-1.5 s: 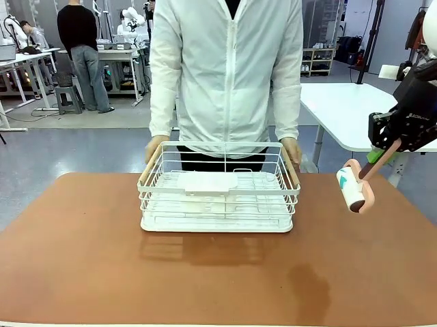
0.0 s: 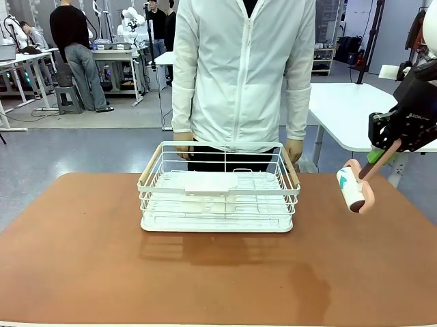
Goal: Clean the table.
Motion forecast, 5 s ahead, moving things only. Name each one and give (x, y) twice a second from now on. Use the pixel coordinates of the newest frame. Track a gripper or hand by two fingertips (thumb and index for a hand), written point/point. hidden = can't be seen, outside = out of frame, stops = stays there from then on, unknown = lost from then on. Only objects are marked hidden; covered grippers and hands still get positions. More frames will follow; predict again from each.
pink lint roller: (361, 180) (363, 170) (366, 160) (365, 159) (361, 163) (357, 175) (355, 183) (355, 187) (355, 190) (356, 193) (357, 196)
human hand on the left: (190, 154)/(187, 160) (184, 153)/(180, 160) (177, 153)/(173, 160) stops
human hand on the right: (286, 157)/(290, 164) (272, 156)/(275, 163) (259, 155)/(260, 162) (251, 155)/(253, 161) stops
robot's right gripper: (380, 162)/(371, 160) (367, 138)/(359, 133) (373, 135)/(369, 129) (380, 144)/(378, 138) (375, 155)/(374, 150) (368, 170)/(366, 164) (368, 178)/(366, 171) (371, 185)/(366, 165) (383, 193)/(374, 168) (385, 191)/(376, 167) (386, 191)/(377, 167)

